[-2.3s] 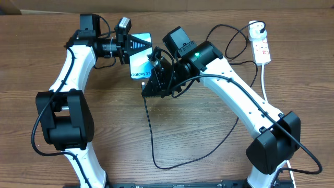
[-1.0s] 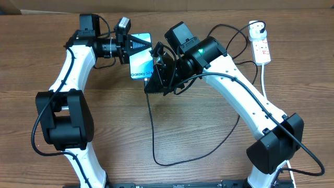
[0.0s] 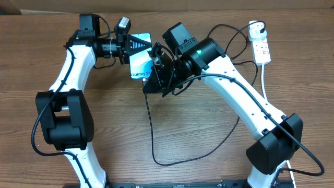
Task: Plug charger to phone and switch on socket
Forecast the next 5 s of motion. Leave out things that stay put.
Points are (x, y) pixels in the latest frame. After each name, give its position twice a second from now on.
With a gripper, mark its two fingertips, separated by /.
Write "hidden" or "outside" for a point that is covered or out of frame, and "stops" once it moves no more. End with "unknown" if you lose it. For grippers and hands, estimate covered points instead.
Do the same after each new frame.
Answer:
blue-screen Galaxy phone: (141, 56) (141, 56) (141, 56) (141, 56) (141, 56) (140, 56) (141, 56) (142, 58) (143, 63) (145, 70) (145, 76)
black charging cable plug: (145, 84) (144, 84) (144, 84) (144, 83) (144, 82) (143, 82) (143, 82) (146, 83) (147, 87) (148, 93) (148, 98)
robot's left gripper: (150, 46)/(150, 46) (150, 46)/(150, 46) (150, 46)/(150, 46) (150, 46)/(150, 46) (150, 46)/(150, 46) (150, 46)/(150, 46) (150, 46)/(150, 46) (150, 47)/(150, 47) (151, 57)/(151, 57) (148, 66)/(148, 66) (148, 69)/(148, 69)
robot's right gripper: (146, 92)/(146, 92) (145, 92)/(145, 92) (144, 92)/(144, 92) (146, 91)/(146, 91) (145, 89)/(145, 89) (144, 87)/(144, 87) (146, 84)/(153, 85) (167, 72)/(178, 74) (177, 68)/(190, 70) stops

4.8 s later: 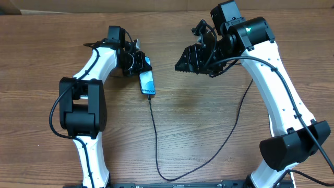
robot's left gripper: (149, 69)/(149, 69) (147, 70)/(147, 70) (144, 72)/(149, 70) (141, 75)/(148, 72) (114, 56)/(125, 52) (82, 30)/(101, 24) (61, 31)/(97, 20) stops
robot's right gripper: (178, 69)/(191, 71) (178, 69)/(192, 70) (178, 69)/(192, 70) (178, 69)/(191, 70) (184, 68)/(205, 69) (223, 63)/(256, 62) (261, 93)/(300, 89) (263, 96)/(302, 92) (263, 72)/(305, 72) (256, 28)/(294, 39) (287, 24)/(311, 39)

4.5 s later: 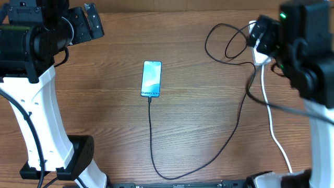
robot's right gripper: (256, 28)/(294, 39) (287, 24)/(311, 39) (280, 32)/(298, 45) (274, 37)/(290, 49) (273, 36)/(288, 48) (269, 40)/(283, 51) (270, 38)/(283, 47) (266, 39)/(279, 48) (265, 41)/(278, 50) (265, 41)/(279, 50) (266, 42)/(281, 51)

